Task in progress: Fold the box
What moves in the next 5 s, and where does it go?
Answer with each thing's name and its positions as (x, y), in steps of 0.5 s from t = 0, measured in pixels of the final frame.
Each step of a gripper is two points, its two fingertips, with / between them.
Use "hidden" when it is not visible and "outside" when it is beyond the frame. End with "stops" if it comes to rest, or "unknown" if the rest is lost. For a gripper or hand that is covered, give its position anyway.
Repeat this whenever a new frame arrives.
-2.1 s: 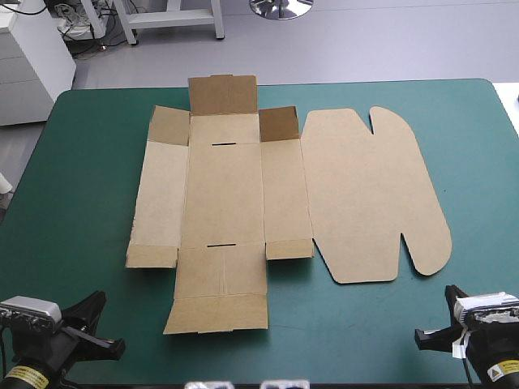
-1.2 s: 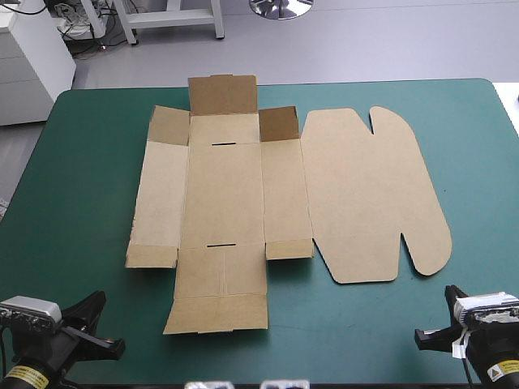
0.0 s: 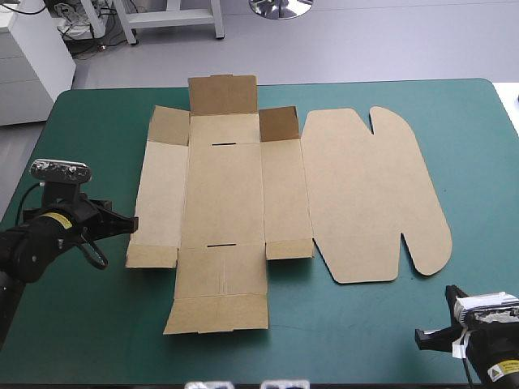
brown cardboard box: (277, 201) (277, 201) (277, 201) (277, 201) (277, 201) (277, 201) (278, 201) (279, 200) (275, 202) (261, 205) (261, 210)
left gripper: (110, 203)/(137, 224) (112, 184)/(114, 200) (121, 183)/(128, 206) (122, 188)/(135, 199) (125, 208)/(143, 196) (134, 214)/(150, 203) (154, 217)/(175, 205) (166, 217)/(178, 210) (164, 217)/(170, 214) (148, 212)/(153, 210) (174, 171)/(179, 170)

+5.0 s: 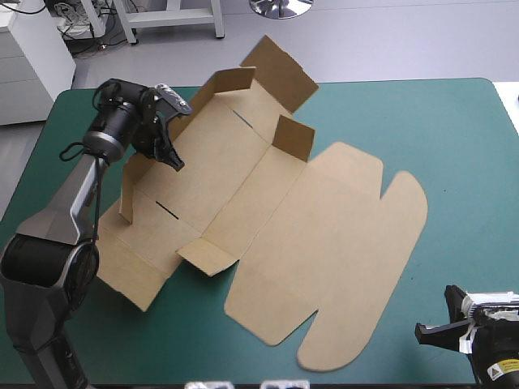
brown cardboard box: (261, 211) (272, 229) (273, 234) (271, 236) (273, 239) (277, 242) (281, 245) (281, 245) (279, 246) (274, 248) (273, 249)
left gripper: (175, 169)/(181, 168) (216, 118)/(215, 107) (220, 128)/(219, 116) (216, 148)/(215, 136) (223, 152)/(221, 140) (228, 151)/(228, 139) (234, 150)/(234, 138) stops
right gripper: (416, 331)/(448, 287) (411, 288)/(437, 261) (407, 275)/(431, 255) (405, 252)/(427, 235) (402, 163)/(423, 151) (385, 102)/(405, 97) (361, 104)/(379, 100) (358, 115)/(375, 114) (360, 139)/(374, 140) (369, 184)/(376, 178) (363, 216)/(360, 200)

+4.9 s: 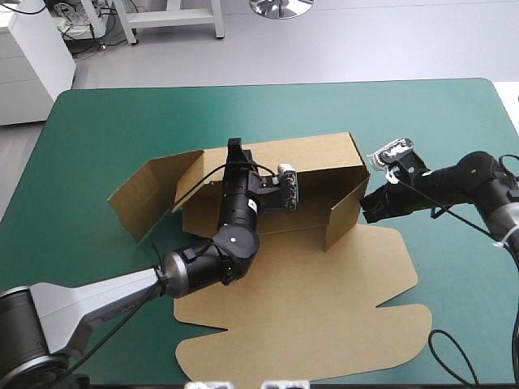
brown cardboard box: (272, 249) (274, 249) (275, 249) (278, 249) (282, 245) (287, 242) (282, 215) (285, 224) stops
left gripper: (234, 150)/(234, 138) (236, 150)/(236, 138) (237, 151)/(237, 138) (239, 153)/(240, 138) (245, 162)/(248, 137) (251, 170)/(256, 136) (267, 192)/(274, 150) (246, 201)/(245, 160) (214, 179)/(255, 219) (173, 179)/(209, 240) (100, 183)/(110, 208)
right gripper: (365, 217)/(361, 202) (356, 213)/(356, 195) (348, 209)/(351, 188) (341, 204)/(347, 180) (341, 196)/(348, 172) (340, 188)/(349, 163) (338, 159)/(350, 142) (338, 162)/(352, 150) stops

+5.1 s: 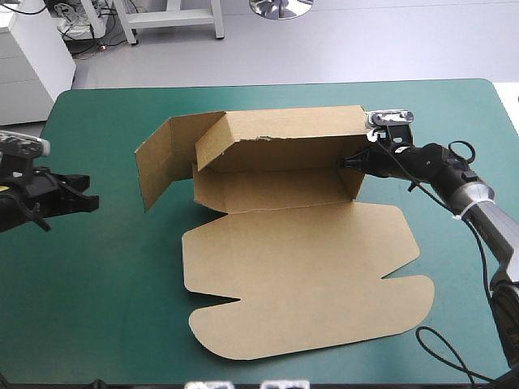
brown cardboard box: (281, 224) (282, 226) (308, 264) (307, 256) (306, 248) (305, 242) (305, 241) (305, 239) (305, 239) (305, 240) (310, 235)
left gripper: (88, 181)/(98, 203) (79, 188)/(83, 197) (79, 181)/(83, 191) (81, 181)/(84, 192) (83, 181)/(85, 192) (85, 181)/(86, 192) (85, 181)/(86, 193) stops
right gripper: (341, 162)/(354, 152) (343, 163)/(356, 154) (354, 172)/(375, 181) (346, 161)/(366, 173) (337, 150)/(357, 164) (334, 142)/(352, 158) (341, 140)/(353, 156) (345, 141)/(353, 158) (335, 157)/(348, 175) (334, 167)/(355, 183) (342, 161)/(365, 170)

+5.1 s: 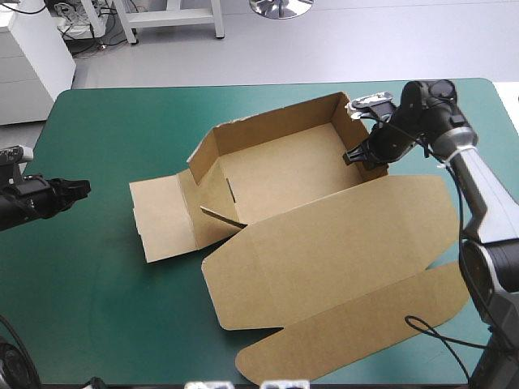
brown cardboard box: (311, 234) (300, 194) (296, 200) (301, 210) (303, 213) (304, 211) (305, 213) (307, 216) (311, 218) (313, 220) (315, 221)
left gripper: (88, 183)/(89, 194) (93, 180)/(96, 191) (151, 162)/(153, 173) (173, 158)/(175, 166) (182, 158)/(181, 165) (185, 155)/(179, 164) (193, 143)/(189, 155) (195, 125)/(203, 133) (200, 134)/(207, 141) (209, 157)/(222, 162) (213, 171)/(226, 179)
right gripper: (344, 159)/(367, 167) (378, 134)/(393, 125) (353, 138)/(371, 133) (327, 144)/(348, 140) (317, 146)/(340, 140) (318, 146)/(341, 140) (318, 147)/(341, 141) (320, 149)/(342, 142) stops

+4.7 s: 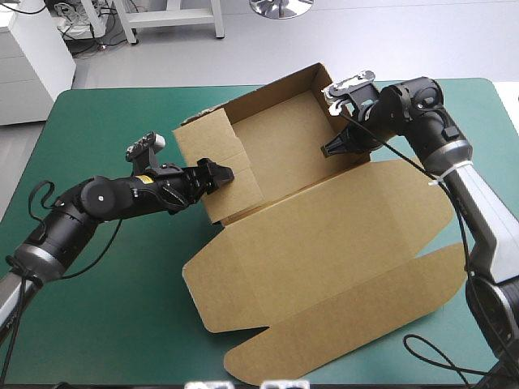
brown cardboard box: (315, 220) (315, 222) (326, 228) (327, 229) (318, 224) (314, 222) (313, 221) (310, 220) (308, 218) (305, 216) (300, 214)
left gripper: (216, 170)/(233, 175) (210, 171)/(219, 183) (221, 176)/(223, 195) (226, 176)/(229, 195) (226, 172)/(230, 189) (226, 170)/(230, 187) (226, 169)/(228, 187) (225, 168)/(223, 186) (224, 167)/(218, 185) (224, 164)/(215, 182) (223, 161)/(213, 178)

